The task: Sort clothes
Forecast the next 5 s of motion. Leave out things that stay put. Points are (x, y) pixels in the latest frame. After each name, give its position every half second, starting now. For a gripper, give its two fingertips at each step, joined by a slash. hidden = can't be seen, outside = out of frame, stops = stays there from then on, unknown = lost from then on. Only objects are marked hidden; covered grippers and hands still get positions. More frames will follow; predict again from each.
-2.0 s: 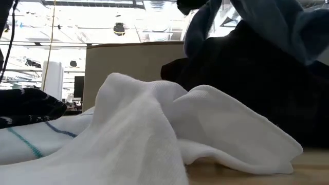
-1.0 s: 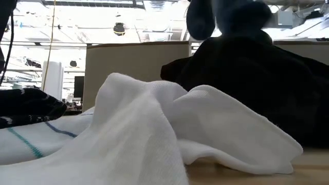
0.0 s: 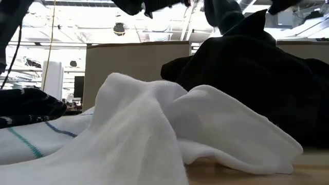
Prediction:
blue garment: (224, 13) (234, 25) hidden hidden hidden hidden hidden hidden hidden hidden hidden
black shirt: (253, 87) (253, 87) (253, 87) (253, 87) (253, 88) (253, 90) (256, 95) (259, 101) (255, 75) (240, 39) (226, 27)
left gripper: (215, 1)/(216, 0) (233, 24)/(232, 22) (220, 45)/(216, 42) (222, 16)/(216, 2) outside outside outside outside outside outside outside
right gripper: (269, 14)/(280, 3) (284, 29)/(289, 8) (291, 26)/(300, 4) (291, 25)/(301, 4) (276, 30)/(285, 14) (260, 47)/(264, 33) (257, 74)/(262, 65) (253, 100)/(260, 98) outside outside outside

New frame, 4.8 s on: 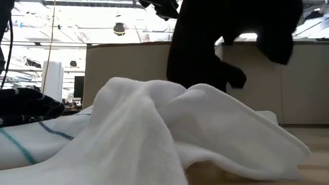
black shirt: (225, 28) (226, 24) (227, 21) (228, 21) (231, 24) (236, 33) (229, 54) (225, 58) (224, 53) (215, 47) (199, 41)
beige fabric bin: (137, 82) (137, 82) (137, 82) (137, 82) (137, 82) (137, 82) (137, 82) (137, 82) (137, 82) (126, 81) (107, 80)
beige fabric bin: (268, 84) (268, 84) (268, 84) (268, 84) (268, 84) (268, 84) (268, 84) (268, 84) (268, 84) (258, 82) (240, 80)
left gripper: outside outside outside outside outside (234, 6)/(232, 4) (242, 30)/(238, 28) outside outside outside (161, 24)/(149, 15)
right gripper: outside outside outside outside outside outside (253, 59)/(258, 59) (251, 64)/(257, 64) (248, 71)/(254, 71) (245, 72)/(251, 72) (242, 67)/(248, 68)

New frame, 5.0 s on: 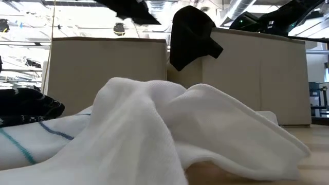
black shirt: (199, 41) (202, 45) (199, 36) (196, 28) (194, 29) (182, 50) stops
left gripper: (161, 24)/(149, 15) (196, 36)/(193, 28) (200, 22)/(198, 17) (203, 11)/(201, 9) (202, 15)/(200, 13) (186, 43)/(187, 39) outside outside outside outside (72, 57)/(95, 64)
right gripper: (242, 67)/(248, 68) (242, 67)/(248, 68) (242, 67)/(248, 68) (242, 67)/(248, 68) (242, 67)/(248, 68) (242, 67)/(248, 68) (242, 67)/(248, 68) (242, 67)/(248, 68) (237, 57)/(247, 59) (232, 44)/(245, 48) (223, 32)/(236, 34)

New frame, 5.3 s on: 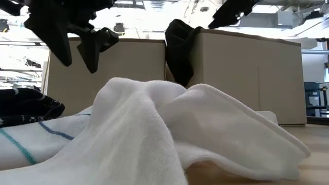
black shirt: (183, 51) (183, 52) (183, 54) (186, 50) (189, 45) (192, 40) (188, 43) hidden hidden hidden hidden
left gripper: (68, 66)/(94, 73) (56, 71)/(84, 79) (48, 65)/(81, 74) (44, 64)/(78, 74) (39, 63)/(75, 73) (34, 63)/(72, 73) (52, 63)/(86, 70) (56, 62)/(88, 70) (56, 62)/(88, 69) (25, 76)/(64, 85) (0, 67)/(49, 89)
right gripper: (208, 27)/(214, 17) (203, 40)/(212, 41) (211, 45)/(215, 46) (214, 45)/(222, 48) (217, 44)/(229, 49) (220, 44)/(235, 50) (201, 36)/(211, 39) (206, 47)/(215, 49) (216, 61)/(227, 63) (220, 60)/(231, 62) (218, 47)/(231, 50)

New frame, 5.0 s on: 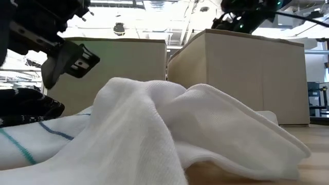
black patterned sock: (26, 106) (26, 106) (26, 106) (31, 105) (44, 109) (56, 102) (99, 80) (139, 48) (153, 28) hidden hidden
black sock with thin stripes: hidden hidden hidden hidden hidden (72, 118) (94, 119) (111, 120) stops
plain white sock: (158, 137) (158, 137) (158, 137) (160, 137) (171, 139) (175, 141) stops
white sock with teal stripes: (43, 140) (43, 140) (43, 140) (44, 139) (51, 139) (54, 137) (58, 135) stops
left gripper: (0, 67)/(49, 89) (0, 63)/(47, 88) (7, 84)/(58, 97) (18, 116)/(69, 117) (64, 114)/(77, 113) (95, 84)/(103, 82) (122, 37)/(128, 35) outside outside outside outside
right gripper: (218, 47)/(231, 50) (211, 35)/(226, 41) (200, 18)/(204, 1) (193, 12)/(206, 0) (180, 29)/(189, 9) outside outside outside (159, 13)/(166, 9) outside outside

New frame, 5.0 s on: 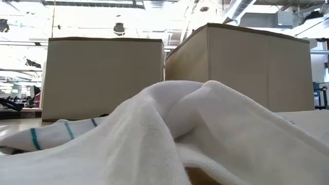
black sock with thin stripes: (113, 121) (113, 121) (113, 121) (113, 121) (114, 120) (118, 112) (122, 103) (129, 66) (160, 35) (169, 25) (169, 23)
left gripper: outside (88, 17)/(110, 23) (74, 72)/(104, 74) (78, 119)/(108, 116) (97, 117)/(120, 113) (101, 103)/(117, 100) (105, 90)/(114, 87) (118, 31)/(123, 28) (140, 3)/(144, 1) outside outside
right gripper: outside outside (209, 12)/(213, 12) (217, 27)/(225, 29) (232, 37)/(247, 41) (235, 35)/(250, 40) (238, 34)/(254, 39) (237, 22)/(239, 9) outside (177, 6)/(180, 2) (176, 5)/(179, 1)

